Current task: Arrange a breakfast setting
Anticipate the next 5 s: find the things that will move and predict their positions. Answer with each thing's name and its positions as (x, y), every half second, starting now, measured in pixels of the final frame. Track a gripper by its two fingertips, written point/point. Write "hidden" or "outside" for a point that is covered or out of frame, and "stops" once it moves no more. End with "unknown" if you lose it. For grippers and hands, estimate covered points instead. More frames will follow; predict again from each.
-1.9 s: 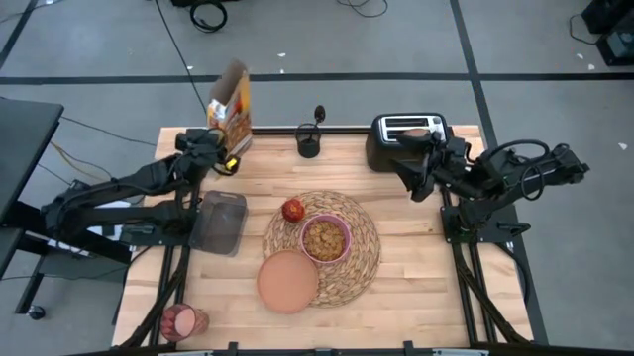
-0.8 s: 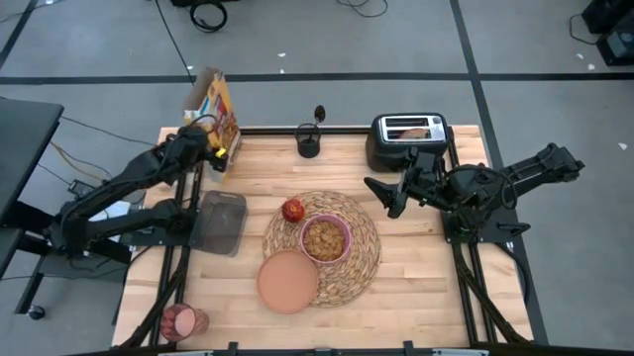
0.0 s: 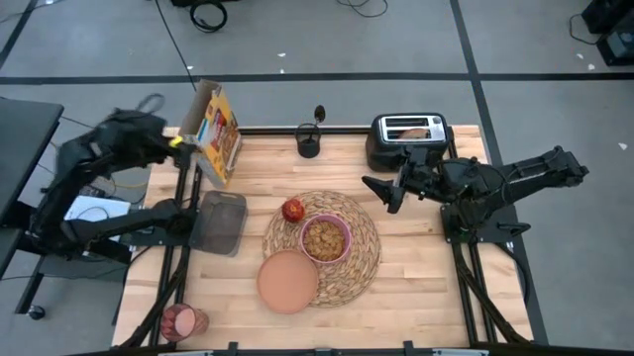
bagel half: (413, 136) (413, 136) (413, 136) (413, 136) (413, 136) (413, 136) (413, 136) (408, 122) (367, 136) (327, 166) (304, 188)
robot's left gripper: (181, 141)/(198, 146) (168, 108)/(165, 121) (235, 124)/(222, 138) (269, 162)/(258, 184) (283, 171)/(273, 194) (271, 170)/(260, 194) (269, 169)/(258, 194) (262, 156)/(254, 181) (275, 163)/(273, 185) (301, 181)/(302, 203) (299, 173)/(302, 189)
robot's right gripper: (360, 177)/(368, 156) (372, 155)/(389, 138) (404, 149)/(410, 129) (418, 136)/(418, 125) (414, 138)/(414, 131) (416, 140)/(416, 134) (418, 137)/(418, 135) (420, 117)/(420, 115) (380, 134)/(381, 132) (329, 174)/(329, 171) (315, 180)/(316, 178)

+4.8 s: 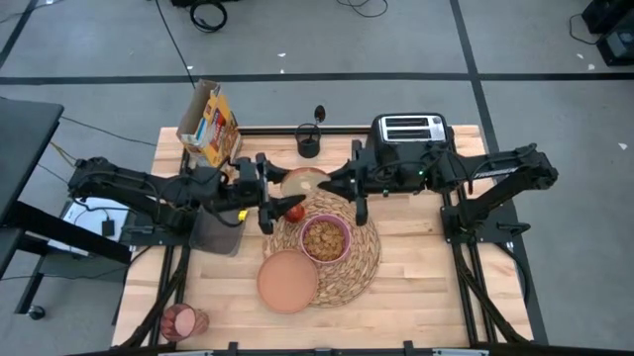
bagel half: (305, 185) (303, 193) (300, 201) (294, 245) (289, 281) stops
robot's left gripper: (303, 176)/(305, 198) (299, 178)/(299, 182) (296, 201)/(296, 205) (287, 288)/(287, 291) (286, 280)/(287, 282) (280, 274)/(283, 276) (273, 271)/(281, 278) (255, 297)/(264, 305) (174, 337)/(187, 345) (179, 323)/(196, 334) (188, 329)/(198, 336)
robot's right gripper: (317, 182)/(317, 180) (314, 182)/(315, 177) (340, 182)/(338, 157) (348, 206)/(345, 183) (370, 305)/(359, 280) (375, 334)/(364, 308) (369, 323)/(359, 298) (369, 315)/(360, 290) (361, 301)/(353, 277) stops

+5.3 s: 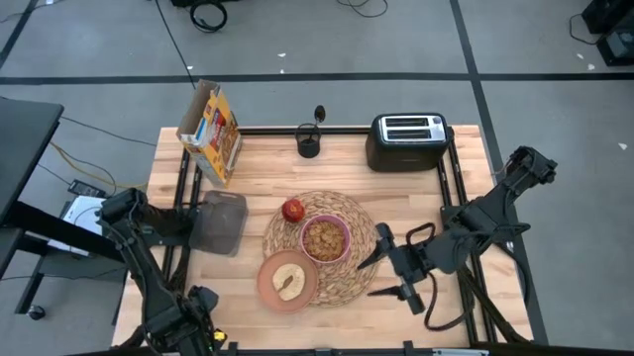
pink translucent cup: hidden hidden (266, 265) (287, 240) hidden hidden (291, 211) (316, 197) (341, 184) (361, 173) (358, 173)
robot's left gripper: (192, 331)/(193, 332) (199, 322)/(200, 323) (250, 275)/(251, 276) (273, 249)/(274, 250) (281, 238)/(282, 238) (282, 233)/(287, 238) (266, 199)/(271, 213) (292, 189)/(297, 207) (316, 183)/(323, 197) (315, 186)/(323, 198) (310, 191)/(318, 203)
robot's right gripper: (365, 294)/(356, 269) (334, 285)/(328, 254) (286, 278)/(283, 246) (276, 260)/(273, 231) (276, 251)/(274, 227) (276, 246)/(274, 221) (292, 231)/(290, 206) (338, 202)/(345, 182) (352, 186)/(361, 170) (345, 186)/(355, 170) (343, 185)/(353, 169)

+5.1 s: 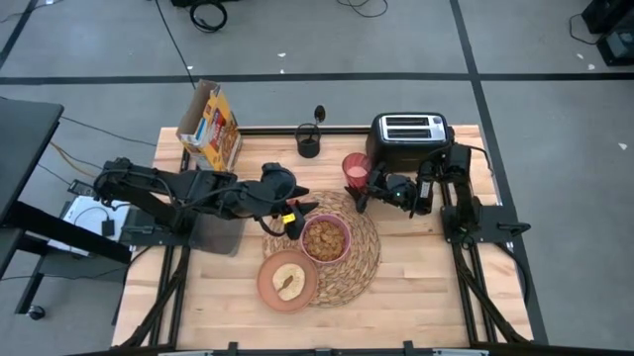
robot's left gripper: (310, 192)/(318, 204) (308, 196)/(316, 207) (292, 192)/(302, 204) (287, 184)/(299, 198) (287, 189)/(299, 204) (286, 227)/(297, 242) (287, 212)/(295, 228) (281, 188)/(287, 205) (296, 143)/(302, 159) (298, 131)/(303, 147) (298, 140)/(303, 157)
robot's right gripper: (343, 185)/(354, 169) (353, 189)/(363, 173) (353, 201)/(361, 182) (358, 206)/(366, 188) (368, 213)/(375, 196) (384, 244)/(386, 226) (349, 232)/(357, 213) (325, 127)/(339, 117) (314, 127)/(323, 116) (317, 120)/(326, 110) (317, 117)/(327, 109)

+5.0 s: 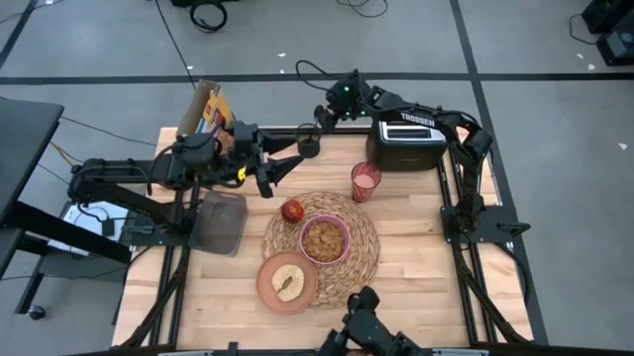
dark metal spoon: (316, 127) (316, 127) (314, 128) (313, 144) (314, 162) (316, 171) (319, 175) (313, 174) (309, 173) (299, 166) (282, 142)
robot's left gripper: (298, 140)/(303, 157) (295, 139)/(300, 156) (280, 132)/(282, 149) (270, 130)/(276, 144) (275, 123)/(282, 138) (311, 155)/(313, 169) (321, 155)/(322, 160) (324, 141)/(325, 146) (323, 135)/(324, 140) (318, 133)/(318, 134) (273, 91)/(273, 91)
robot's right gripper: (317, 117)/(327, 109) (313, 115)/(322, 110) (316, 113)/(317, 112) (309, 95)/(310, 95) (311, 124)/(311, 123) (313, 165)/(313, 164) (315, 161)/(315, 160) (310, 159)/(310, 159) (310, 148)/(310, 147) (309, 144)/(310, 139) (320, 113)/(327, 102)

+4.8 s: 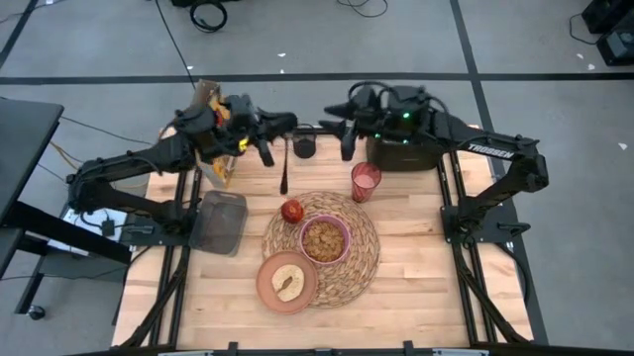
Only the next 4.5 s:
dark metal spoon: (286, 156) (276, 120) (284, 125) (291, 128) (294, 130) (297, 131) (293, 128) (281, 120) stops
robot's left gripper: (296, 116)/(296, 117) (258, 74)/(259, 74) (270, 83)/(271, 83) (279, 85)/(280, 85) (280, 84)/(281, 84) (285, 88)/(286, 88) (284, 86)/(285, 86) (259, 71)/(259, 72) (257, 70)/(258, 71) (256, 74)/(264, 79)
robot's right gripper: (316, 124)/(321, 113) (297, 126)/(305, 115) (287, 127)/(294, 117) (290, 122)/(293, 117) (289, 122)/(290, 120) (290, 130)/(290, 127) (290, 134)/(290, 131) (291, 149)/(290, 147) stops

